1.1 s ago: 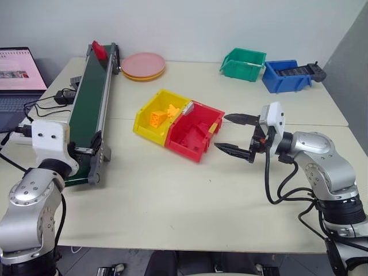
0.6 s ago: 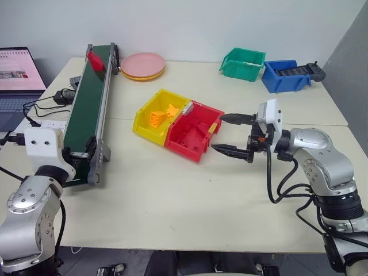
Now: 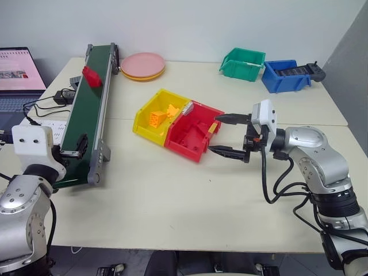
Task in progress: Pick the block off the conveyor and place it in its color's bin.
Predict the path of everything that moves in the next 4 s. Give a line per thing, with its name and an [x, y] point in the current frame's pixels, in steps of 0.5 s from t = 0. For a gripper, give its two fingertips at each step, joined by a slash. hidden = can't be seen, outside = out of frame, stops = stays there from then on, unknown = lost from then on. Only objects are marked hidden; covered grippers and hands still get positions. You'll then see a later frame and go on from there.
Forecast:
red block: [92, 77] [88, 93] [82, 112] [88, 120] [102, 122] [148, 113] [194, 118] [193, 127] [193, 128]
left gripper: [52, 133]/[86, 134] [56, 129]/[89, 131] [59, 129]/[93, 132] [73, 126]/[102, 130] [93, 122]/[117, 126] [144, 110]/[163, 117] [191, 107]/[208, 118] [185, 108]/[204, 124] [176, 112]/[198, 129]
right gripper: [214, 118]/[208, 148] [213, 116]/[207, 147] [212, 117]/[206, 149] [211, 121]/[208, 154] [212, 127]/[212, 161] [223, 127]/[220, 161] [246, 124]/[234, 154] stops

